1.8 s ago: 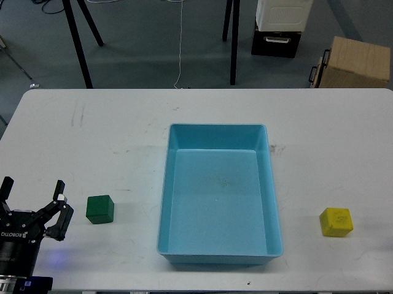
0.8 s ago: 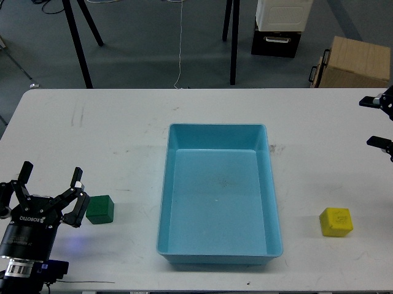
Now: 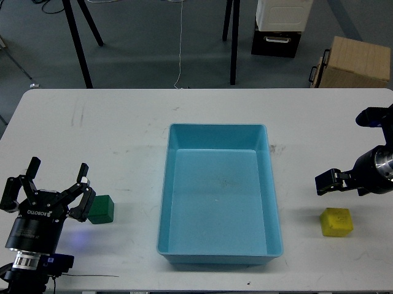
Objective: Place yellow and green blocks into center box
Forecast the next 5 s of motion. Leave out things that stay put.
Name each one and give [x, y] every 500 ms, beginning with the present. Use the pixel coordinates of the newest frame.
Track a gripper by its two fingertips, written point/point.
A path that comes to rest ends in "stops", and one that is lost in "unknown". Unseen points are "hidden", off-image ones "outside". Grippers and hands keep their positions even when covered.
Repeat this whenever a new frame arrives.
yellow block: [336, 222] [336, 222] [336, 220] [312, 180] [251, 173] [215, 198] [216, 203] stops
robot's left gripper: [43, 160]/[87, 167] [44, 159]/[88, 166] [46, 164]/[89, 171] [47, 166]/[89, 173] [56, 169]/[97, 176] [55, 167]/[96, 174] [55, 166]/[97, 172] [60, 154]/[102, 162] [60, 149]/[101, 157] [61, 149]/[102, 156] [62, 147]/[103, 155]
robot's right gripper: [316, 185]/[353, 188] [322, 217]/[359, 221] [324, 225]/[347, 228] [326, 206]/[326, 206] [222, 173]/[222, 173] [197, 205]/[229, 189] [213, 66]/[245, 86] outside outside outside outside/[390, 38]

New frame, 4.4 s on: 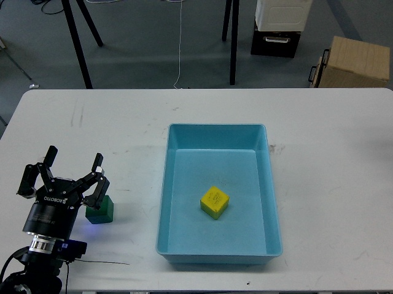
green block: [100, 209] [100, 209] [100, 209] [100, 209] [100, 209] [100, 209] [100, 209] [100, 209] [100, 209] [102, 199] [105, 172]
robot's left gripper: [60, 149]/[102, 157] [62, 147]/[103, 155] [58, 145]/[100, 152] [13, 134]/[59, 135] outside/[30, 94] [137, 100]/[134, 139] [112, 164]/[77, 166] [91, 191]/[55, 186] [101, 201]/[67, 197] [108, 203]/[75, 200] [91, 206]/[90, 206]
robot's right gripper: outside outside/[383, 29] outside outside/[384, 147] outside/[381, 150] outside/[381, 149] outside/[381, 149] outside/[381, 150] stops

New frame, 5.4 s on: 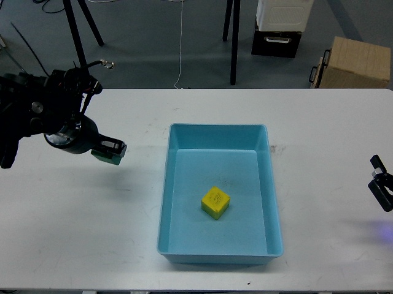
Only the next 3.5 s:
green block: [108, 152] [212, 168] [223, 194] [247, 242] stops
robot's left gripper: [101, 158]/[101, 158] [210, 159]/[210, 159] [231, 187]/[204, 169] [268, 172]/[237, 155] outside outside outside/[24, 118] outside/[27, 170]
robot's right gripper: outside/[383, 154] outside/[387, 153] outside/[385, 154] outside/[382, 155] outside/[380, 156] outside/[372, 156] outside/[367, 173] outside/[367, 198]

